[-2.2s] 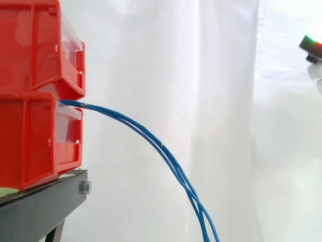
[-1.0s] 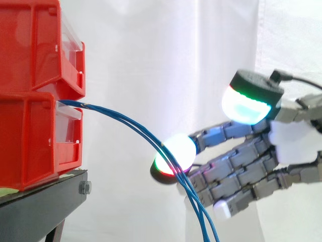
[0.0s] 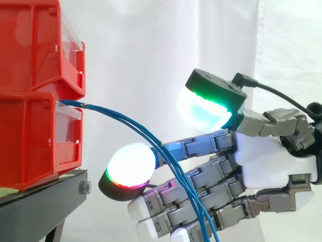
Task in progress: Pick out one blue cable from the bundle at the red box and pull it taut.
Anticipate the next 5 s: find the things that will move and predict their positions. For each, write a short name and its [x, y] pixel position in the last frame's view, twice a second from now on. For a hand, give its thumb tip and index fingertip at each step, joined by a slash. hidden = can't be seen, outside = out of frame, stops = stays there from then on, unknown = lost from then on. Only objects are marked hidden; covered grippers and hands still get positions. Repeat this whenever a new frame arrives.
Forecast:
blue cable with white mark: [155, 146] [156, 145] [159, 144] [165, 141] [155, 152] [142, 164] [152, 156] [157, 153] [160, 151] [168, 147] [175, 143]
blue cable with tan mark: [159, 142] [159, 142] [163, 142] [171, 141] [161, 151] [147, 163] [156, 156] [161, 153] [163, 152] [170, 147] [177, 142]
plain blue cable: [159, 144] [159, 144] [168, 142] [177, 138] [174, 139] [175, 141] [175, 141] [176, 141] [179, 137] [183, 135] [185, 134]
five-fingered robot hand: [199, 114]/[131, 163] [199, 103]/[128, 157] [195, 110]/[133, 153] [191, 100]/[137, 142] [173, 113]/[129, 159] [157, 123]/[114, 172] [156, 126]/[119, 157] [155, 127]/[122, 152] [161, 129]/[132, 155] [176, 138]/[144, 154] [175, 127]/[154, 150]

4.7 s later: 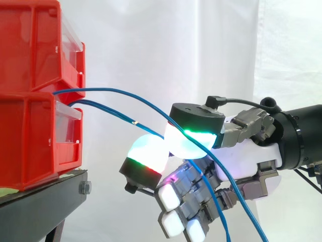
blue cable with white mark: [172, 144] [178, 142] [184, 132] [189, 132] [189, 132] [190, 132] [192, 129] [193, 121] [194, 112] [194, 112] [200, 110]
blue cable with tan mark: [174, 144] [179, 142] [186, 132] [192, 132] [192, 132] [195, 130] [198, 128] [203, 122] [208, 116] [205, 115] [209, 111]
plain blue cable: [185, 134] [185, 134] [186, 132] [191, 130] [190, 130] [190, 130] [190, 130] [189, 130] [189, 130] [190, 130] [192, 129]
five-fingered robot hand: [185, 142]/[149, 152] [169, 116]/[156, 148] [171, 109]/[158, 135] [180, 108]/[166, 135] [187, 110]/[166, 135] [179, 106]/[167, 133] [173, 101]/[167, 129] [168, 90]/[164, 118] [164, 79]/[161, 108] [165, 83]/[163, 110] [171, 80]/[165, 106]

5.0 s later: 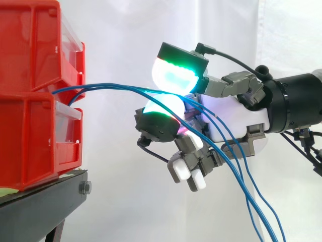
blue cable with white mark: [200, 110] [200, 112] [192, 111] [192, 114] [193, 114] [194, 111] [226, 86] [229, 74] [223, 76] [217, 79] [216, 80]
blue cable with tan mark: [209, 111] [208, 115] [171, 148] [131, 171] [124, 173] [112, 172] [127, 168] [114, 170] stops
plain blue cable: [192, 129] [191, 129] [191, 129] [191, 129] [191, 129] [191, 129] [223, 109] [209, 118] [207, 119] stops
five-fingered robot hand: [171, 80]/[165, 106] [180, 86]/[166, 109] [175, 79]/[161, 110] [165, 76]/[160, 110] [166, 86]/[164, 111] [168, 83]/[166, 108] [226, 72]/[228, 97] [229, 59]/[229, 84] [226, 63]/[223, 88] [223, 67]/[217, 91] [222, 68]/[215, 92]

